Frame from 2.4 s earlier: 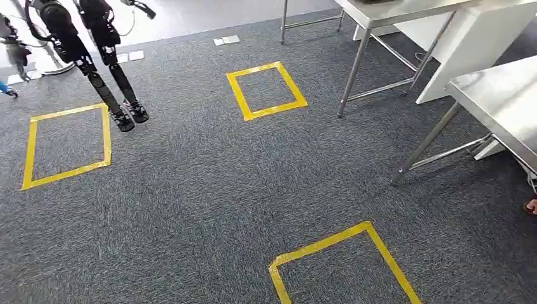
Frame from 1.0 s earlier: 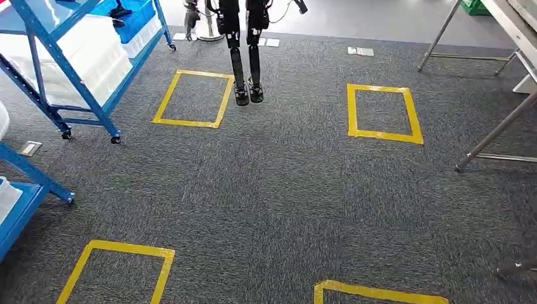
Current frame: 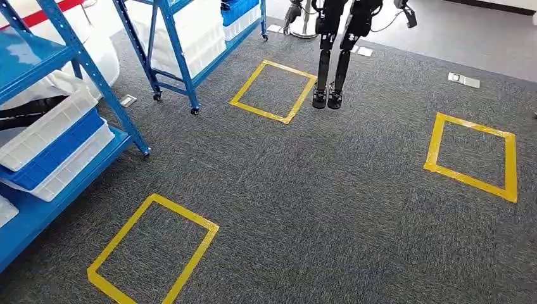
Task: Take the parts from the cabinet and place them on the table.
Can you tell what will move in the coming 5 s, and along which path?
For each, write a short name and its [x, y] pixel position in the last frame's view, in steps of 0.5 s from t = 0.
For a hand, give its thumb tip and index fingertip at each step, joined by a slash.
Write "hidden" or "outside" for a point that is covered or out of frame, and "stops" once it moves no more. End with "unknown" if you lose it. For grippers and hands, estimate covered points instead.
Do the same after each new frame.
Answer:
humanoid robot hand on the left: [300, 14]/[286, 34] [355, 21]/[337, 39] [408, 28]/[386, 46] [462, 45]/[436, 59] [532, 69]/[500, 82] [536, 81]/[527, 94] outside outside outside outside outside
humanoid robot hand on the right: [403, 13]/[410, 28] [469, 31]/[475, 48] outside outside outside outside outside outside outside outside outside

